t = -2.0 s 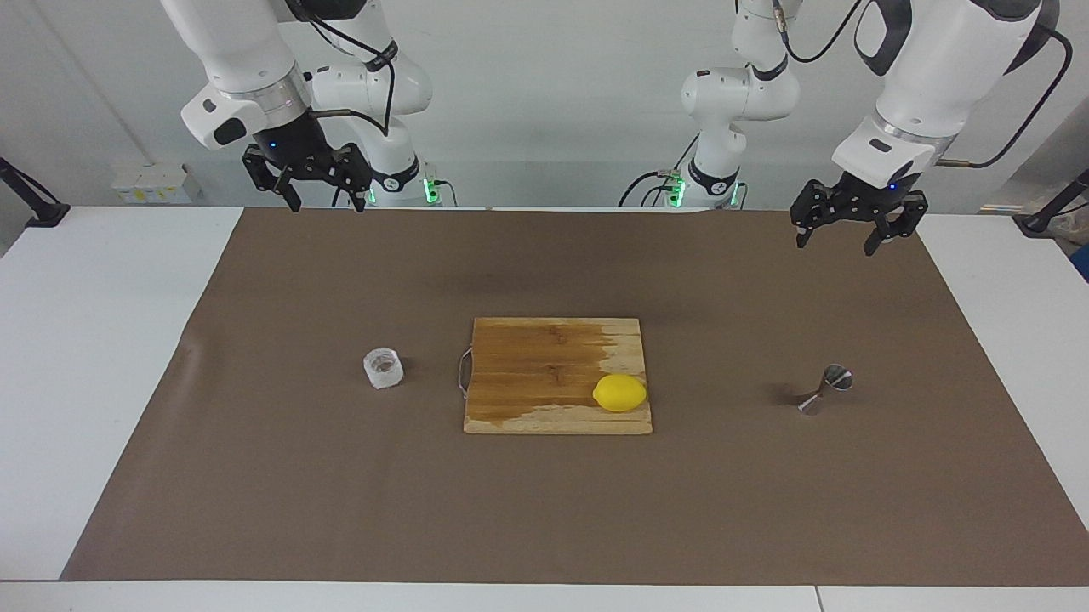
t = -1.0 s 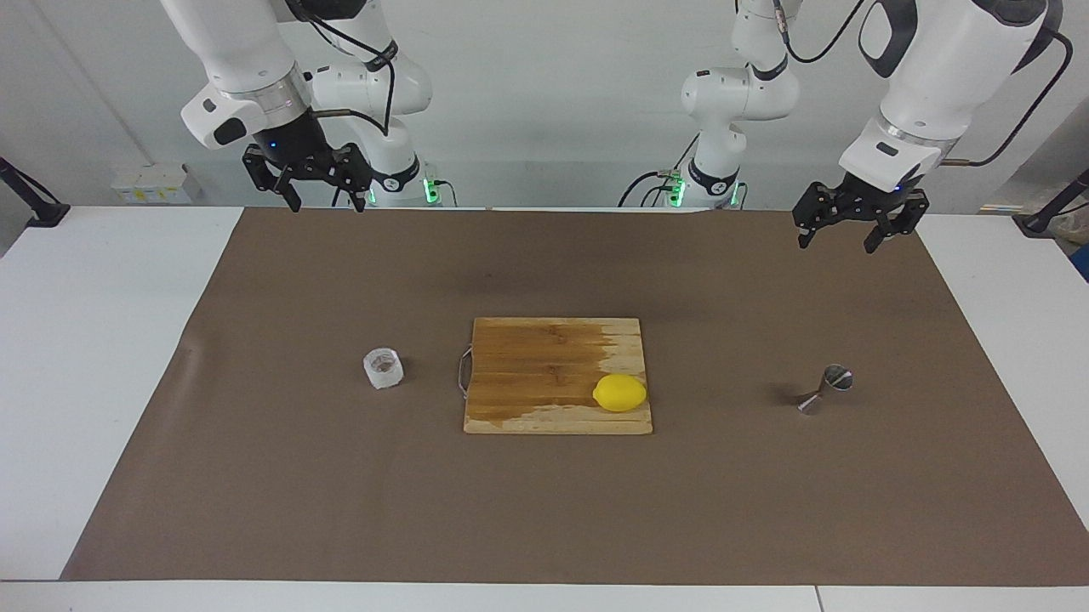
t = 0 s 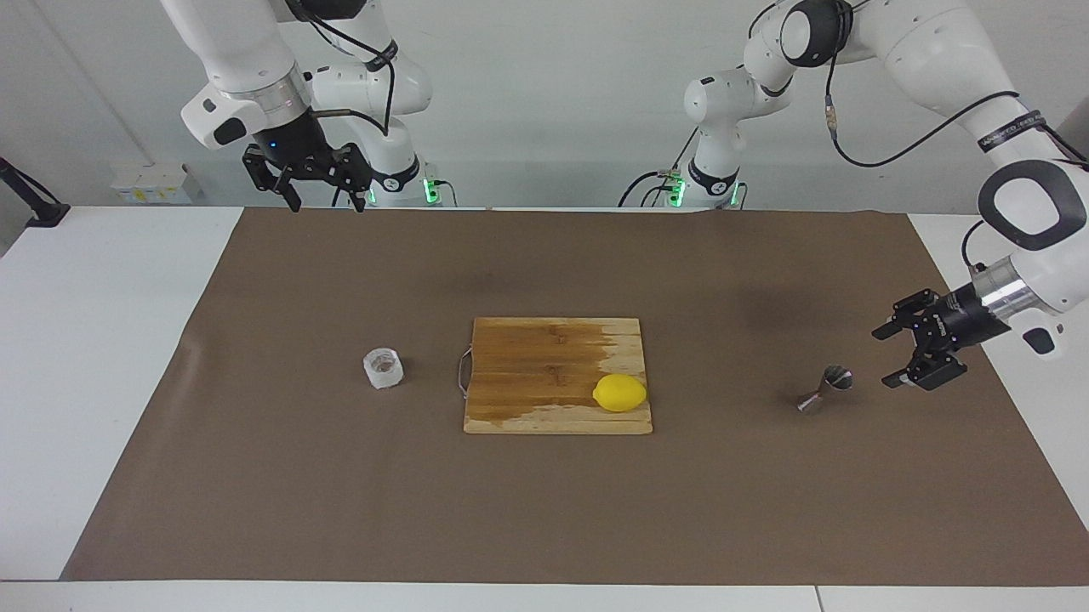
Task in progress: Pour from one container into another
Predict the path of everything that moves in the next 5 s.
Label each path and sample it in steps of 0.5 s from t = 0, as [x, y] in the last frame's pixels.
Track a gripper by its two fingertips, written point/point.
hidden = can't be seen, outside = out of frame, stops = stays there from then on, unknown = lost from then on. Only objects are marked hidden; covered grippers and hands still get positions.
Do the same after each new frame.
metal jigger: [825, 389] [825, 389] [825, 389] [825, 389] [825, 389] [817, 388] [757, 381] [676, 379] [619, 369] [556, 343] [541, 336]
robot's left gripper: [896, 390]/[883, 345] [883, 426]/[861, 381] [854, 410]/[830, 367] [843, 410]/[815, 368] [833, 409]/[809, 376] [827, 402]/[817, 391] [749, 401]/[740, 389] [634, 397]/[626, 386] [545, 359]/[540, 349] [538, 353]/[532, 344] [552, 358]/[546, 349]

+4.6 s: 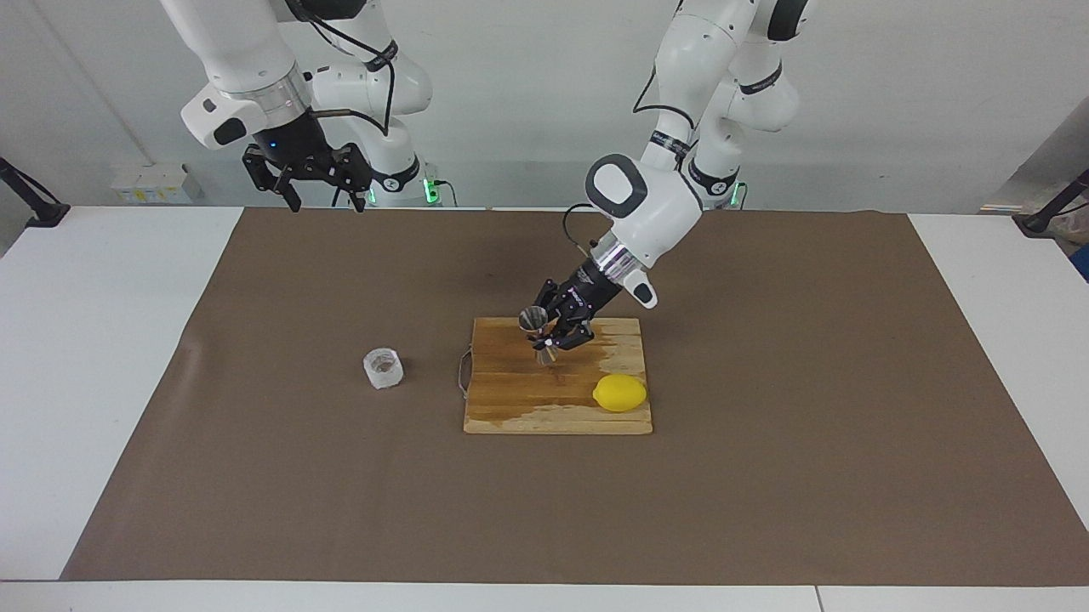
metal jigger: [539, 335] [541, 337] [543, 339] [547, 343] [555, 349] [558, 350] [561, 351] stops
robot's left gripper: [543, 356]/[537, 347] [548, 356]/[543, 346] [542, 357]/[538, 349] [535, 361]/[533, 357] [540, 366]/[537, 362] [546, 372]/[533, 355] [576, 379]/[548, 347] [594, 363]/[561, 335] [585, 348]/[552, 322] [576, 340]/[554, 321] [578, 343]/[582, 336]

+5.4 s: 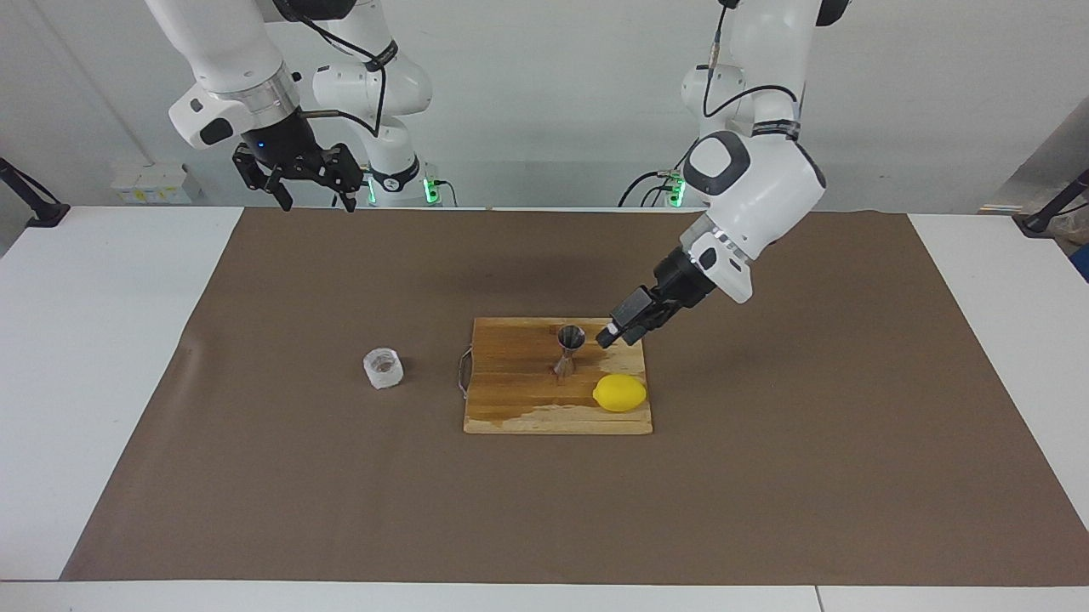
small clear glass: [383, 367] [383, 367] [383, 367] [383, 367] [383, 367] [391, 367] [401, 367] [433, 358] [476, 340] [520, 324] [537, 318]
robot's left gripper: [629, 342]/[661, 340] [727, 297]/[776, 299] [776, 269]/[833, 267] [799, 250]/[861, 249] stops
robot's right gripper: [290, 205]/[350, 204] [266, 240]/[321, 209] [304, 310]/[331, 264] [342, 375]/[356, 330] [367, 387]/[376, 345] [385, 394]/[393, 353] [401, 390]/[404, 370] [445, 381]/[450, 359] [513, 353]/[515, 331] [533, 343]/[533, 322] [545, 340]/[543, 321]

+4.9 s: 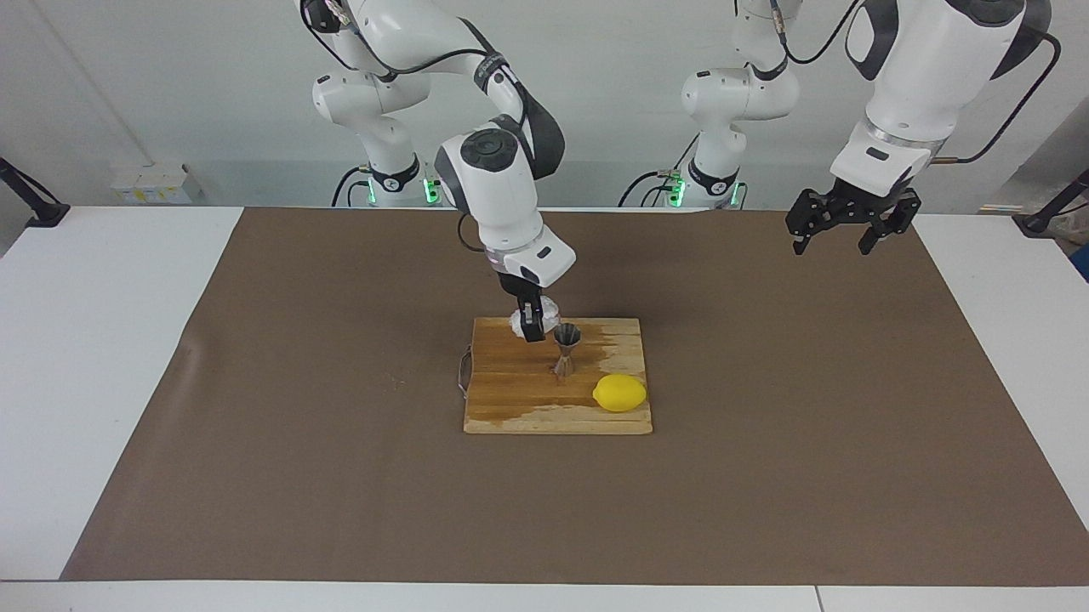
small clear glass: [536, 318] [539, 320] [539, 325] [548, 326] [544, 332] [522, 336] [503, 339] [420, 356] [391, 366] [386, 378] [386, 379]
robot's right gripper: [542, 339]/[541, 320] [542, 346]/[540, 327] [543, 348]/[542, 330] [551, 347]/[549, 329] [549, 353]/[548, 335] [539, 352]/[540, 333] [487, 372]/[492, 351] [427, 380]/[433, 360] [400, 390]/[406, 371] [388, 397]/[401, 357] [374, 366]/[395, 323]

